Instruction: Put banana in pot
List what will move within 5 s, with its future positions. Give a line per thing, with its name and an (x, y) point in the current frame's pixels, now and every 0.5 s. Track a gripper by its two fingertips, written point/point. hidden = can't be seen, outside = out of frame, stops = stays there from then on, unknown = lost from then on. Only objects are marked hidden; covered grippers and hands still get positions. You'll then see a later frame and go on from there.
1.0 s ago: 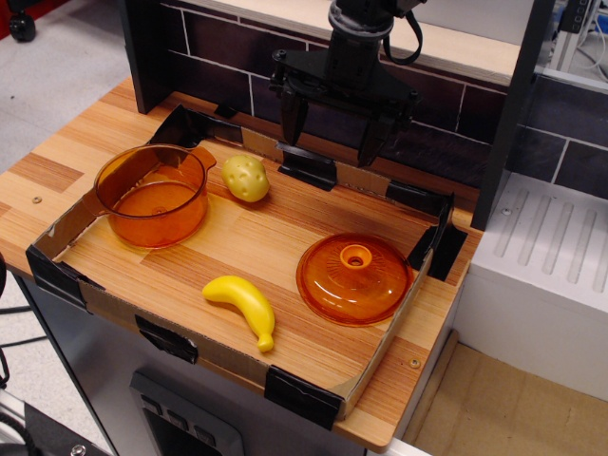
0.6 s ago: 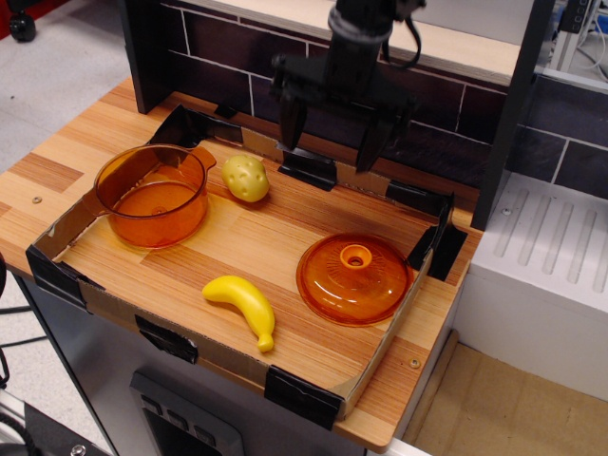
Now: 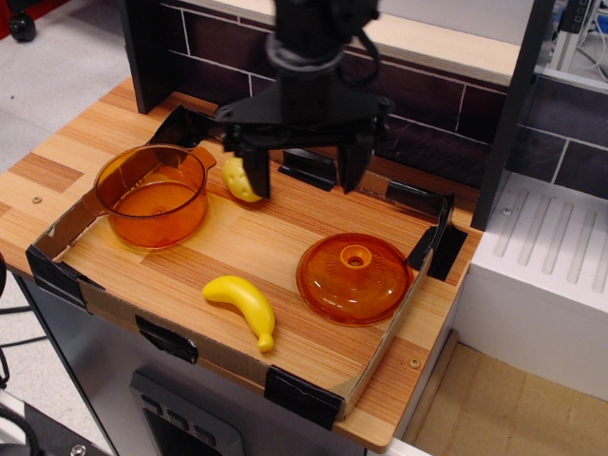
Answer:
yellow toy banana: (246, 304) (246, 304) (246, 304) (246, 304) (246, 304) (244, 280) (235, 210) (185, 171) (136, 133) (162, 187) (174, 198)
black robot gripper: (261, 198)/(348, 192) (225, 247)/(302, 215) (210, 297)/(284, 258) (214, 330)/(284, 288) (219, 346)/(287, 309) (231, 313)/(279, 286) (229, 239)/(264, 218) (184, 198)/(216, 179) (140, 157)/(167, 140) (135, 167)/(177, 141) (143, 142)/(197, 103)

